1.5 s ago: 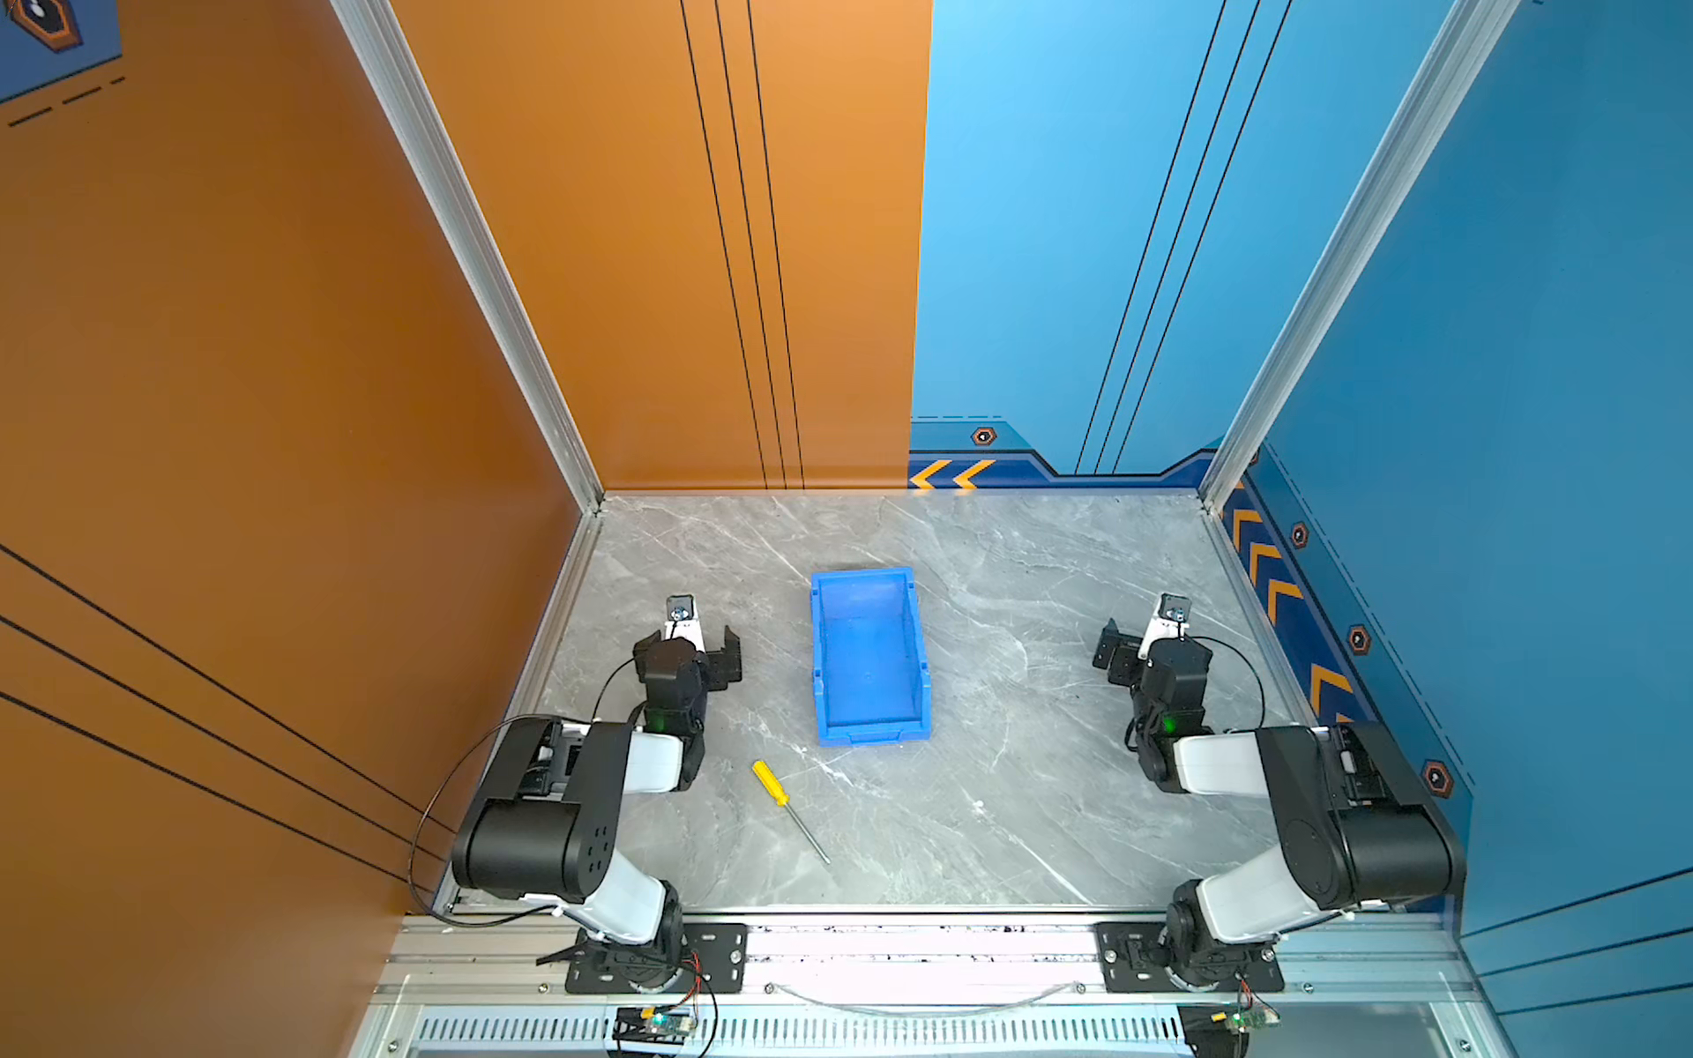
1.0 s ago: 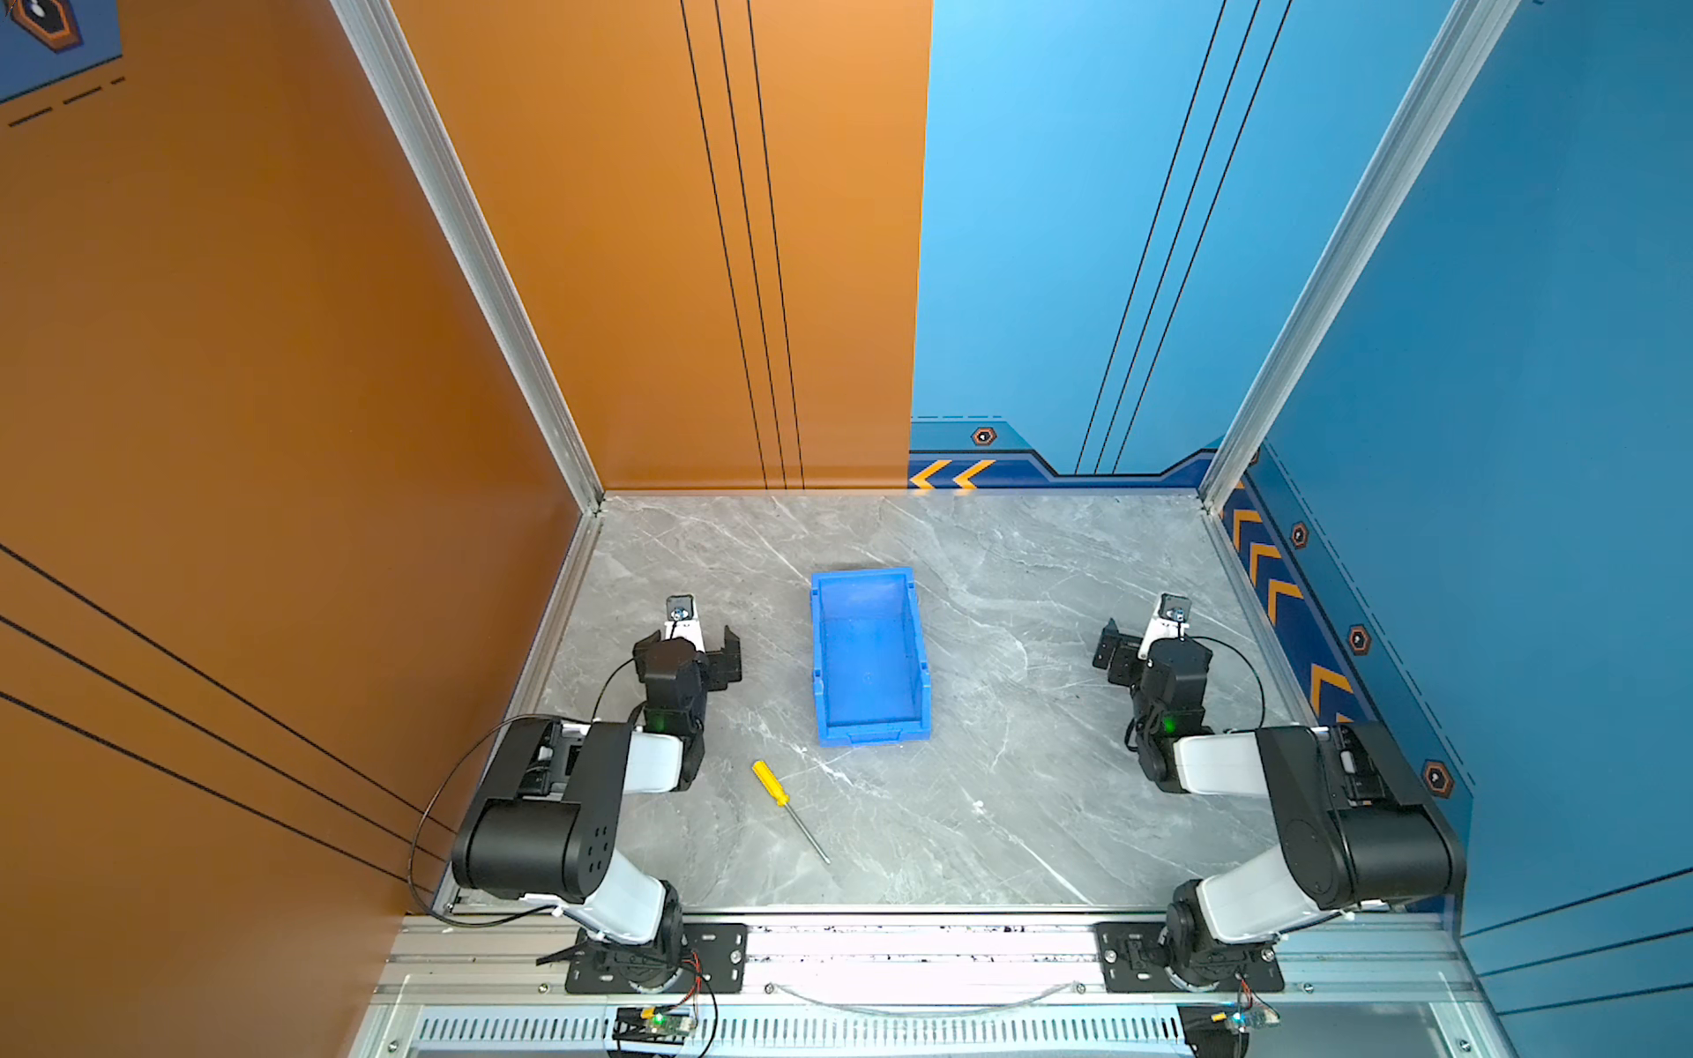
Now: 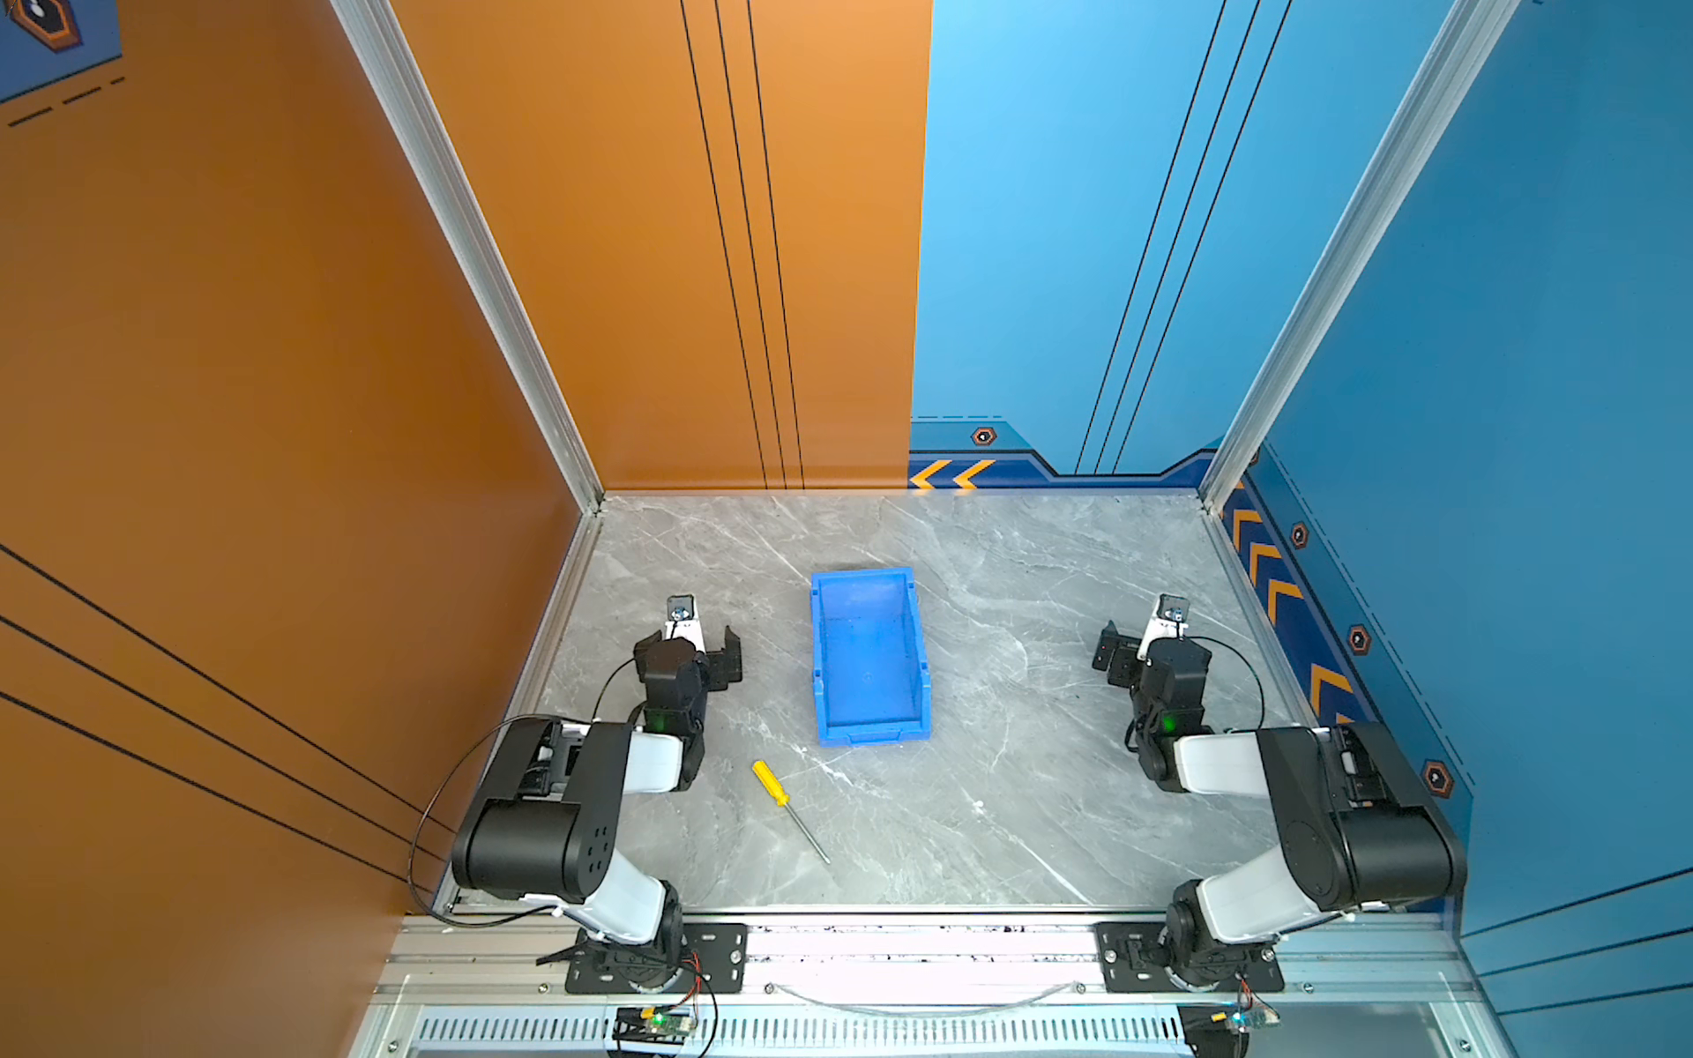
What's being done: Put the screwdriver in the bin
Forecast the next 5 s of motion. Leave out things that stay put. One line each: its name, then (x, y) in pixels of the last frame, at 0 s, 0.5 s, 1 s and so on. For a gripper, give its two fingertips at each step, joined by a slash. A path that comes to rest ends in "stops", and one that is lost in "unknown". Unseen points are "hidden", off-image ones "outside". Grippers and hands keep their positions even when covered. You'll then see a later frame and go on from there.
yellow-handled screwdriver: (791, 809) (791, 809) (791, 809) (791, 809) (791, 809) (791, 809) (791, 809) (790, 811) (783, 819) (781, 796) (807, 713)
left gripper: (651, 635)/(727, 627) (629, 632)/(717, 619) (607, 630)/(707, 612) (671, 654)/(771, 646) (709, 693)/(796, 685) (722, 762)/(799, 738) (743, 783)/(804, 759) (757, 786)/(795, 768) (759, 786)/(786, 777) (758, 759)/(784, 752) (788, 676)/(815, 672)
right gripper: (1108, 622)/(1182, 637) (1117, 606)/(1199, 627) (1126, 591)/(1216, 617) (1051, 612)/(1141, 622) (934, 667)/(1019, 648) (902, 685)/(984, 664) (902, 685)/(984, 664) (900, 684)/(982, 664) (904, 680)/(986, 661) (925, 672)/(1008, 655) (950, 648)/(1036, 636)

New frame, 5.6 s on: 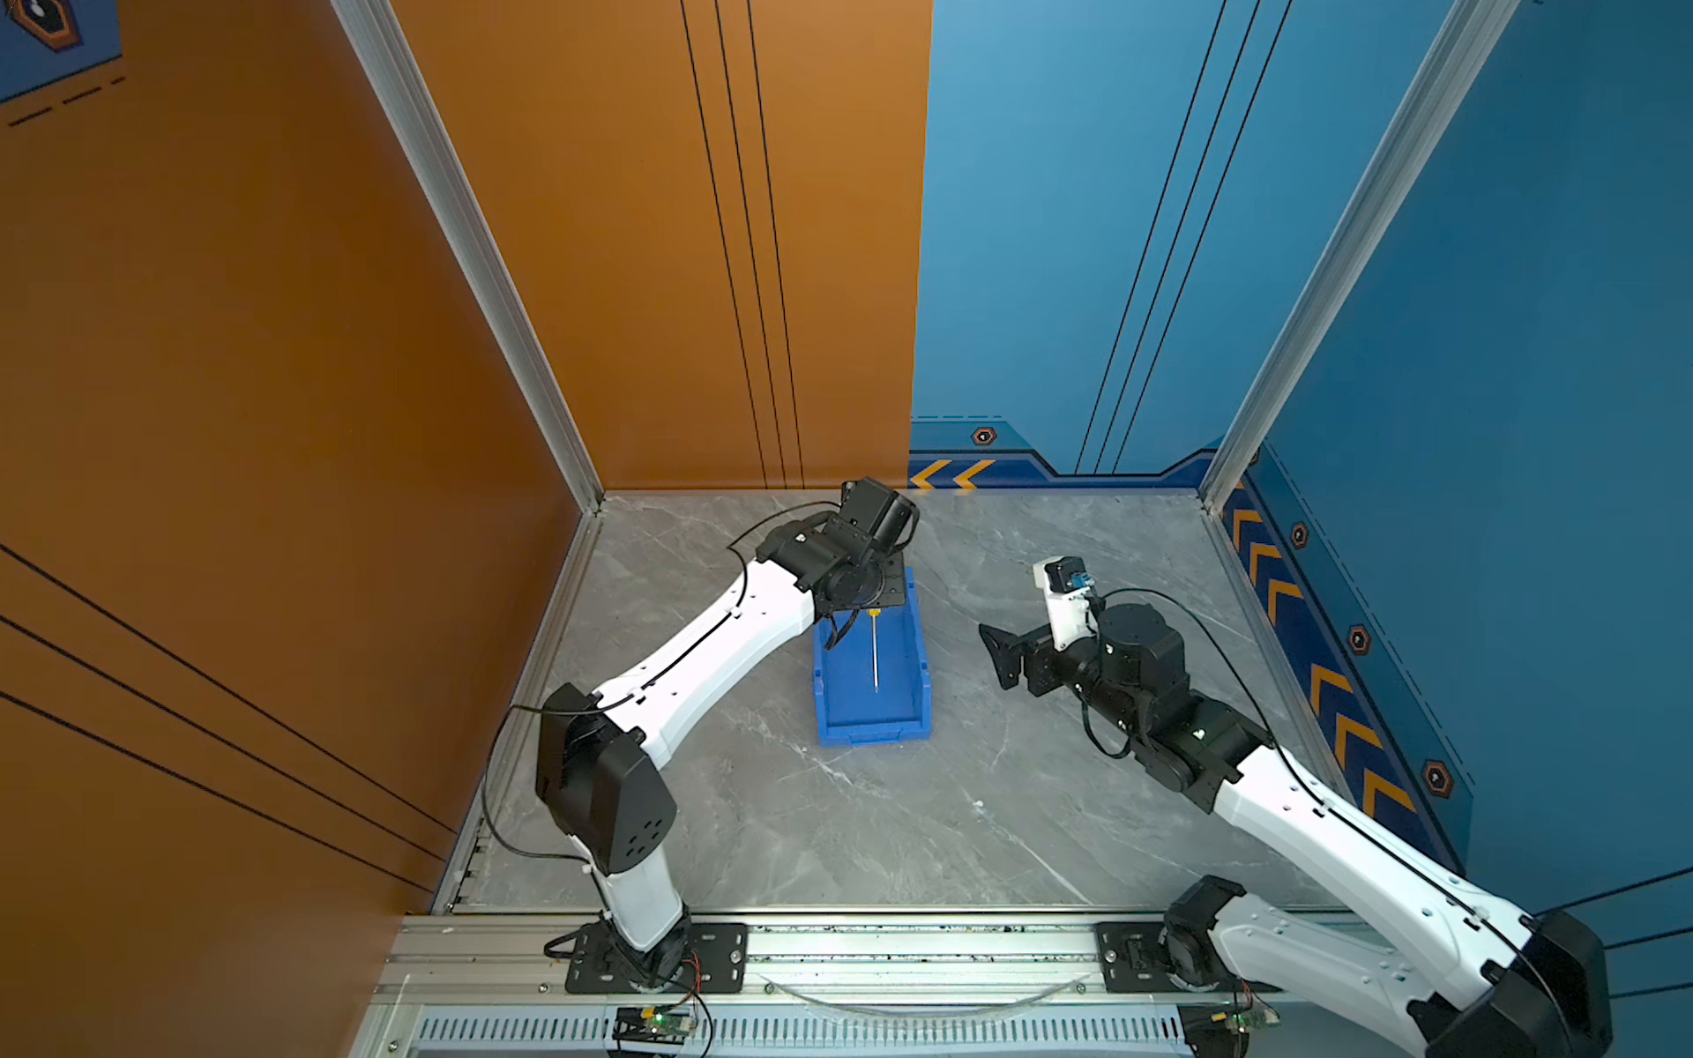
yellow-handled screwdriver: (876, 635) (883, 657) stops
left gripper: (862, 598)/(889, 598) (867, 620)/(894, 620) (868, 639)/(894, 639) (865, 650)/(889, 647) (864, 651)/(890, 648) (862, 651)/(892, 648) (859, 649)/(896, 647) (849, 637)/(908, 635) (830, 627)/(908, 630) (779, 645)/(865, 651) (693, 653)/(788, 651)
right gripper: (981, 627)/(1069, 619) (999, 632)/(1086, 626) (1010, 632)/(1097, 629) (1013, 642)/(1100, 637) (1017, 641)/(1104, 638) (1020, 643)/(1107, 641) (1024, 645)/(1111, 643) (1029, 641)/(1117, 642) (1048, 634)/(1138, 639) (1094, 636)/(1183, 651) (1140, 656)/(1225, 680)

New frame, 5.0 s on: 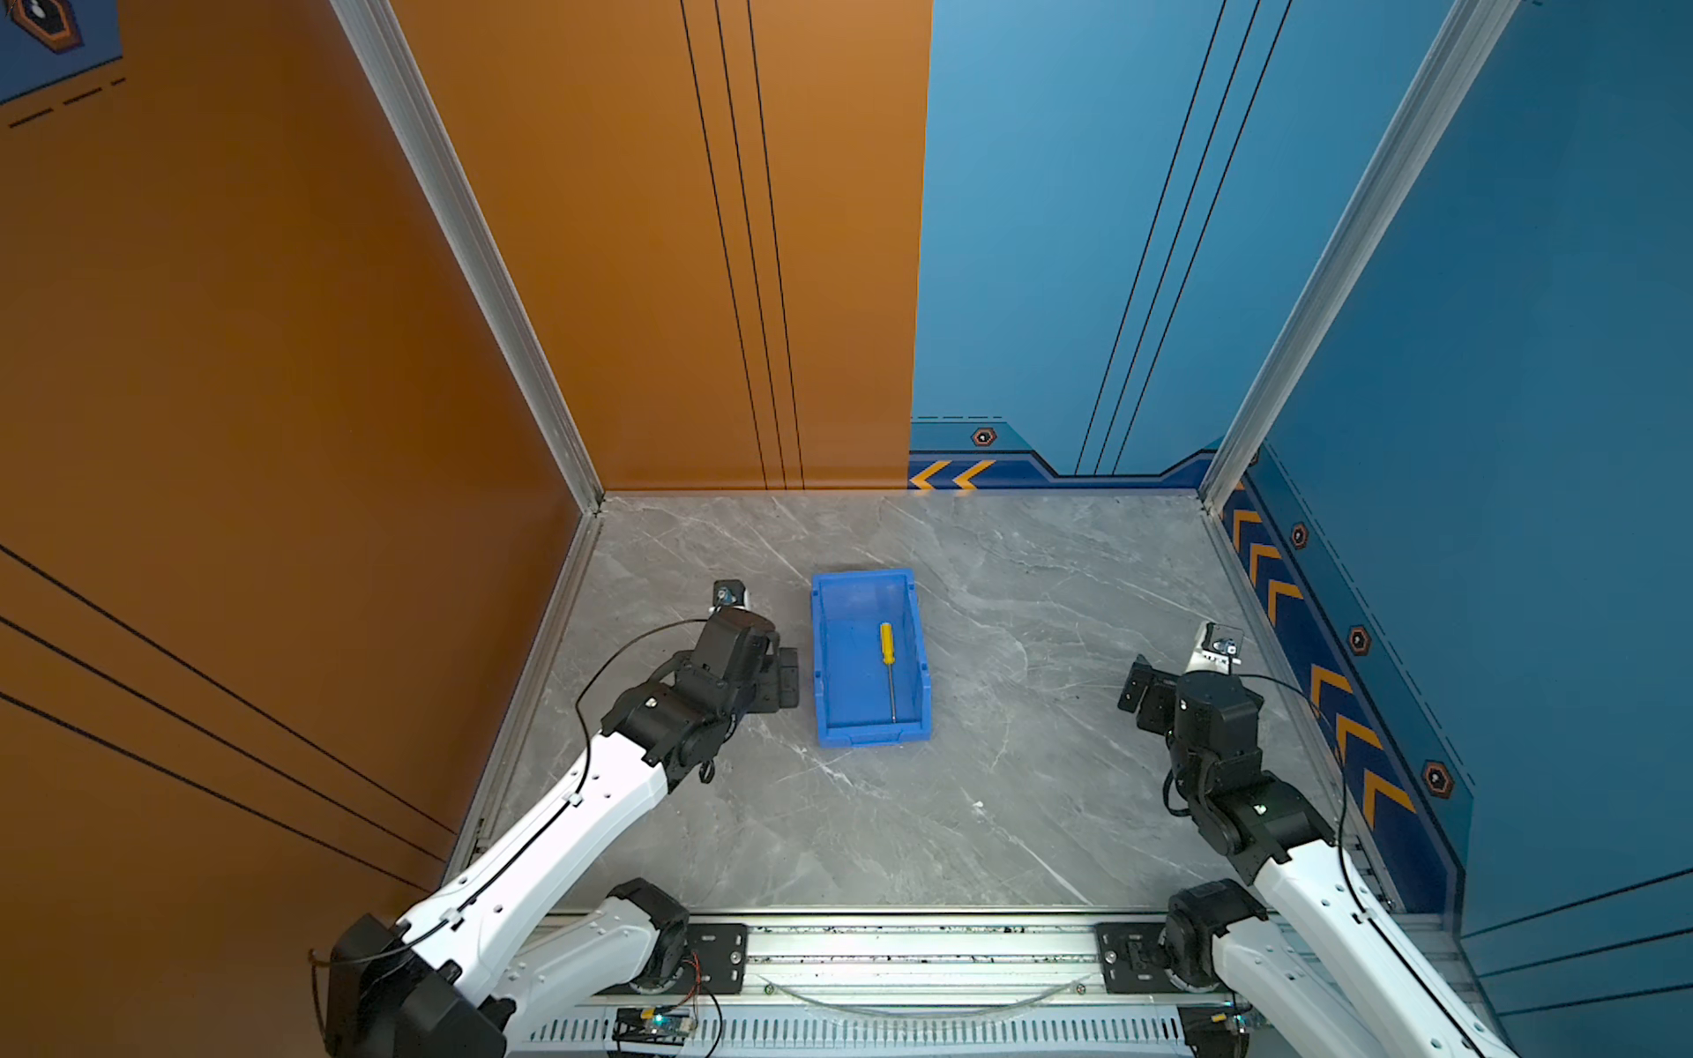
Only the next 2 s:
left gripper: (693, 653)/(788, 651) (608, 709)/(717, 693) (632, 674)/(725, 664) (648, 644)/(730, 638) (638, 640)/(717, 630)
right gripper: (1140, 656)/(1225, 680) (1140, 685)/(1225, 712) (1123, 655)/(1203, 675) (1109, 634)/(1186, 650) (1114, 630)/(1188, 648)

